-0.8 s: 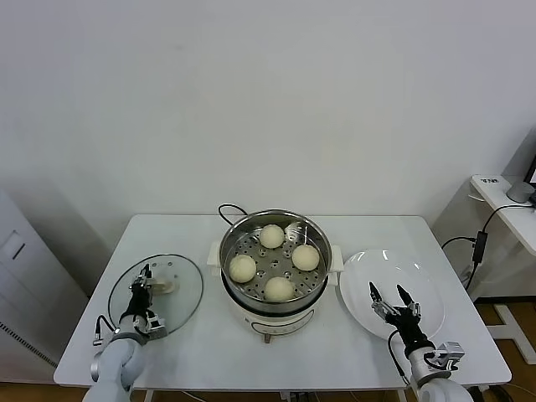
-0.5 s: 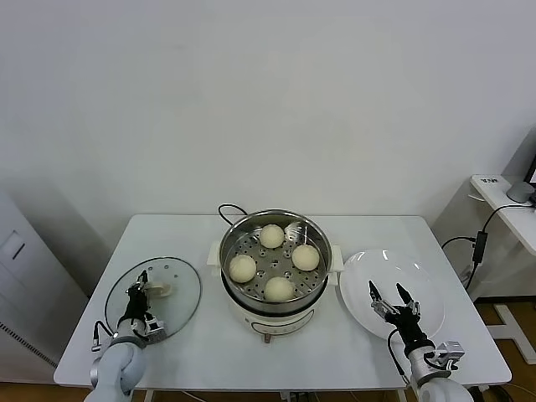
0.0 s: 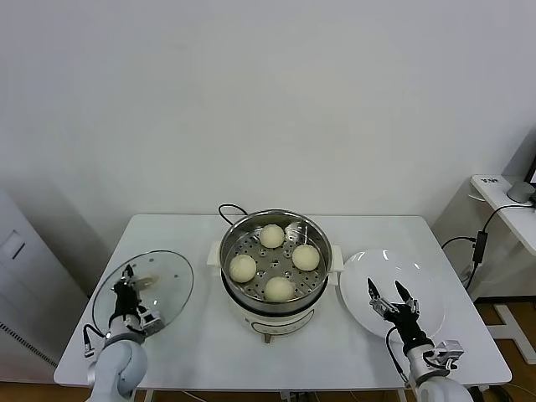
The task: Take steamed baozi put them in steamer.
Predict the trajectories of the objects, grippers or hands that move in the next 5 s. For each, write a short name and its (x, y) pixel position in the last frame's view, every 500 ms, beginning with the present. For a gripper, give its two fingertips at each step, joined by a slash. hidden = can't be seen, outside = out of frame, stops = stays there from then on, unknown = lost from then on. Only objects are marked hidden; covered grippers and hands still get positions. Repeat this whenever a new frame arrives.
glass lid with cream handle: (143, 294) (137, 267) (190, 253) (244, 240) (273, 249) (281, 247) (277, 250) (275, 253) stops
robot's left gripper: (130, 267)/(131, 269) (114, 241)/(116, 243) (156, 215)/(157, 217) (226, 204)/(226, 206) (260, 211)/(260, 214) (267, 210)/(268, 213) (265, 213)/(266, 216) (265, 216)/(265, 218) (265, 219)/(265, 221) stops
robot's right gripper: (399, 284)/(373, 280) (407, 283)/(381, 279) (416, 287)/(390, 282) (415, 290)/(389, 285) (415, 292)/(388, 287) (412, 293)/(385, 288) (412, 294)/(385, 288) (412, 295)/(385, 289) stops

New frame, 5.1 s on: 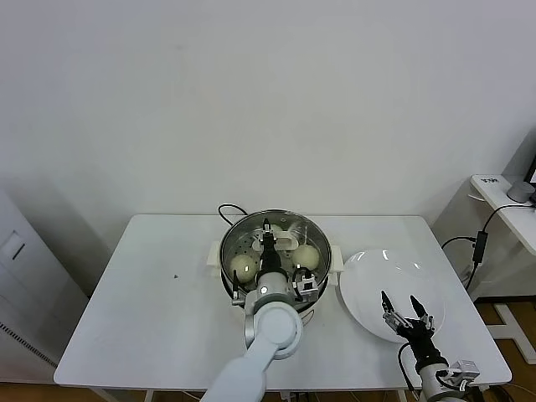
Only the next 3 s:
robot's left gripper: (265, 221)/(265, 223) (267, 215)/(270, 232) (267, 220)/(273, 246) (260, 222)/(269, 248) (219, 222)/(238, 246) (152, 257)/(186, 270) (142, 271)/(182, 277)
robot's right gripper: (414, 298)/(387, 292) (414, 297)/(387, 292) (415, 298)/(388, 292) (414, 298)/(387, 292) (405, 297)/(378, 293) (402, 296)/(373, 295) (404, 307)/(374, 306)

